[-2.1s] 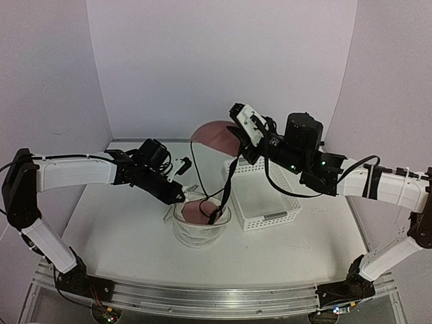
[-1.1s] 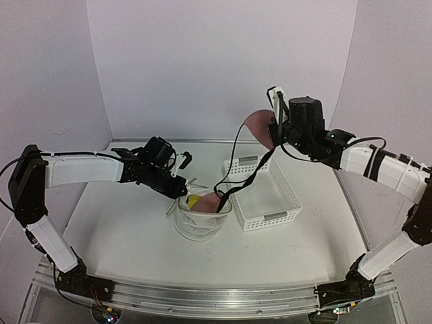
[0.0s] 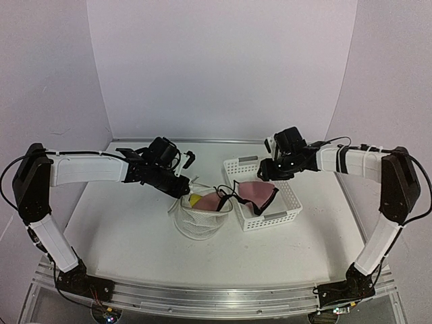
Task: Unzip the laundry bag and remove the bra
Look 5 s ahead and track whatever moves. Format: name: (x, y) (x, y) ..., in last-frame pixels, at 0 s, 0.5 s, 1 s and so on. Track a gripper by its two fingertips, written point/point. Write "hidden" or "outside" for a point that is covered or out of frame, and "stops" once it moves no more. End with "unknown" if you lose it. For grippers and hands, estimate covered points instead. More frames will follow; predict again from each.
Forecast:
pink bra with black straps: (238, 198) (239, 197) (239, 197) (239, 197) (239, 197) (234, 194) (236, 181) (245, 171) (252, 179) (254, 191) (255, 194)
robot's right gripper: (258, 175)/(270, 175) (236, 161)/(246, 160) (219, 195)/(230, 189) (217, 196)/(225, 191) (222, 197)/(222, 196) (224, 179)/(225, 178) (233, 152)/(233, 152) (252, 134)/(252, 134) (265, 147)/(265, 147) (261, 168)/(261, 168) (261, 185)/(271, 184)

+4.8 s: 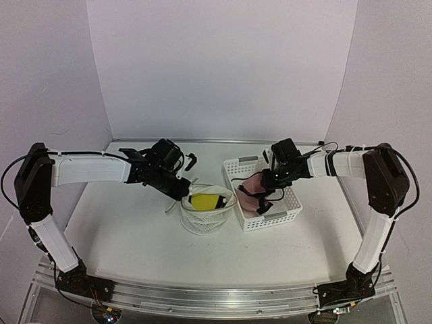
robot's right gripper: (261, 184)/(268, 183) (267, 172)/(280, 171) (253, 153)/(265, 151) (214, 177)/(222, 174) (203, 201)/(210, 195) (199, 204)/(208, 195) (196, 207)/(207, 197) (201, 204)/(201, 204) (207, 203)/(207, 203) (208, 193)/(208, 193) (203, 194)/(204, 193)

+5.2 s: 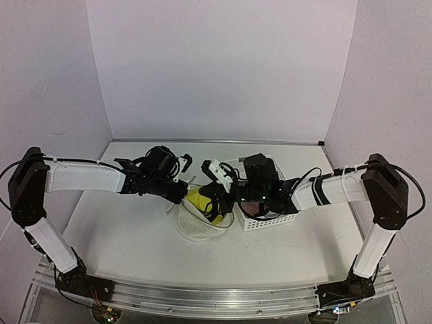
yellow bra with black straps: (205, 205) (207, 200) (212, 186) (222, 175) (234, 178) (240, 190) (239, 189) (237, 188) stops
robot's right gripper: (200, 192)/(200, 192) (203, 185)/(203, 185) (221, 161)/(221, 160) (243, 138)/(243, 138) (271, 143)/(271, 143) (267, 178)/(268, 178) (261, 168)/(274, 168) (249, 155)/(260, 154) (220, 190)/(231, 190) (212, 195)/(223, 199) (207, 191)/(217, 196)

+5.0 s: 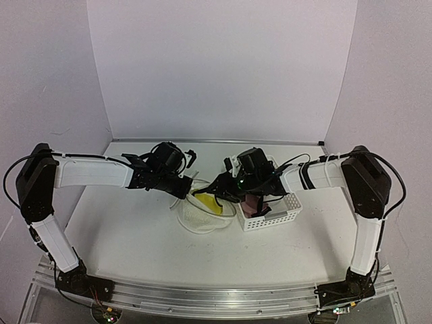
white mesh laundry bag: (205, 207) (205, 205) (205, 205) (205, 205) (205, 205) (207, 203) (211, 197) (214, 191) (215, 187) (213, 188) (207, 191)
yellow bra with black straps: (235, 190) (234, 188) (234, 188) (234, 188) (235, 188) (236, 188) (236, 181) (234, 175) (233, 176) (234, 177) (234, 183)
robot's left gripper: (188, 188)/(188, 188) (188, 188)/(188, 188) (188, 188)/(188, 188) (188, 188)/(188, 188) (187, 188)/(188, 188) (186, 187)/(187, 187) (186, 187)/(187, 187) (193, 184)/(194, 184) (198, 184)/(199, 184) (191, 188)/(191, 189) (184, 186)/(185, 187)
robot's right gripper: (207, 190)/(216, 195) (206, 183)/(213, 187) (207, 182)/(212, 185) (206, 184)/(210, 186) (209, 186)/(210, 186) (220, 177)/(220, 177) (221, 154)/(222, 154) (215, 140)/(215, 141) (220, 127)/(220, 127) (235, 125)/(236, 125) (237, 131)/(237, 131)

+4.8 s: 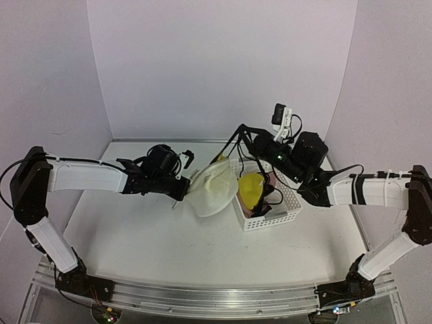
white mesh laundry bag: (212, 188) (201, 194) (194, 200) stops
yellow bra with black straps: (236, 179) (232, 188) (229, 188) (228, 181) (237, 176) (249, 178) (252, 181) (255, 184) stops
robot's left gripper: (186, 187)/(187, 188) (180, 180)/(184, 182) (165, 173)/(178, 179) (171, 161)/(186, 169) (171, 162)/(186, 169) (171, 163)/(187, 171) (164, 167)/(183, 173) (141, 178)/(161, 173) (141, 196)/(152, 179) (149, 209)/(153, 187) (155, 214)/(157, 194)
robot's right gripper: (240, 128)/(241, 128) (221, 151)/(221, 151) (209, 164)/(209, 164) (211, 156)/(211, 155) (236, 130)/(237, 130) (254, 142)/(255, 143) (263, 164)/(264, 164) (260, 170)/(275, 171) (277, 159)/(297, 160) (281, 166)/(302, 166) (281, 167)/(302, 167)

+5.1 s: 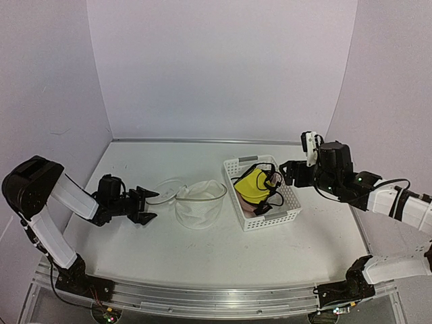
white mesh laundry bag: (192, 202) (192, 202) (191, 201) (185, 197) (165, 179) (167, 180) (168, 187) (171, 196) stops
robot's left gripper: (156, 213)/(158, 194) (157, 205)/(158, 197) (154, 193)/(154, 192) (147, 178)/(147, 178) (135, 152)/(135, 152) (137, 153)/(138, 153) (152, 157)/(152, 157) (166, 173)/(167, 173) (162, 176)/(165, 184) (161, 168)/(169, 180) (154, 162)/(165, 170)
robot's right gripper: (281, 167)/(302, 167) (280, 167)/(301, 167) (278, 170)/(298, 169) (267, 174)/(285, 171) (258, 171)/(275, 167) (255, 169)/(271, 164) (254, 168)/(270, 164) (253, 169)/(269, 165) (253, 169)/(269, 164) (250, 171)/(266, 166) (232, 167)/(244, 163)

